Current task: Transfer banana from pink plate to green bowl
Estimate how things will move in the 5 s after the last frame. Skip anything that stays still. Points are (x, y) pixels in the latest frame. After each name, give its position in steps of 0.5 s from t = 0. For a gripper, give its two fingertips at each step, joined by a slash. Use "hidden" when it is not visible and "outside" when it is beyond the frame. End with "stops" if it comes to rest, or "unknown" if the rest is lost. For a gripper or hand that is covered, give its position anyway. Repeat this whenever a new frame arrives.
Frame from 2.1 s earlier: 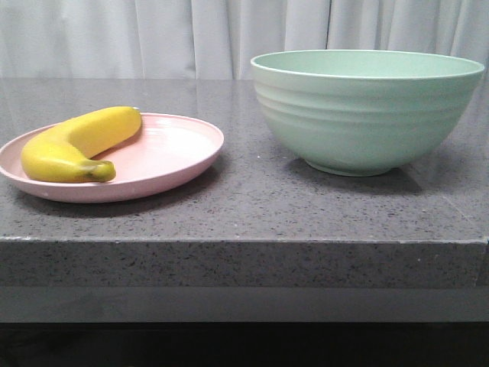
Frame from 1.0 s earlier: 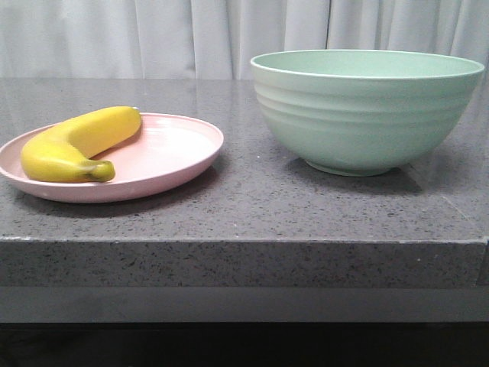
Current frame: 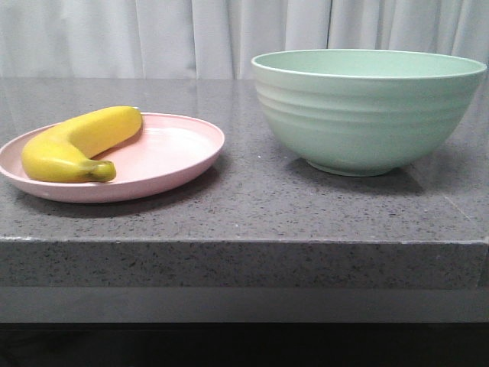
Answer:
yellow banana: (79, 143) (79, 143) (79, 143) (79, 143) (84, 147) (104, 91) (165, 20) (199, 5) (213, 6) (211, 4) (215, 2)
pink plate: (111, 158) (111, 158) (111, 158) (111, 158) (115, 162) (119, 163) stops
left gripper: outside outside outside (125, 168)/(37, 154) (113, 166)/(55, 151) (127, 107)/(70, 95) outside outside outside outside outside

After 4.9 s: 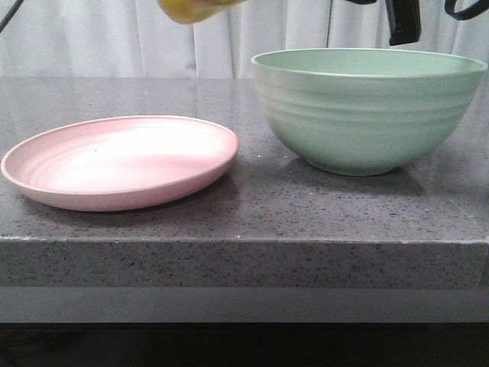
yellow banana: (205, 2) (267, 5) (370, 53) (344, 76) (348, 81) stops
right gripper: outside outside (358, 5)/(393, 3) (350, 36)/(380, 34) (355, 24)/(380, 21) outside outside outside outside outside outside

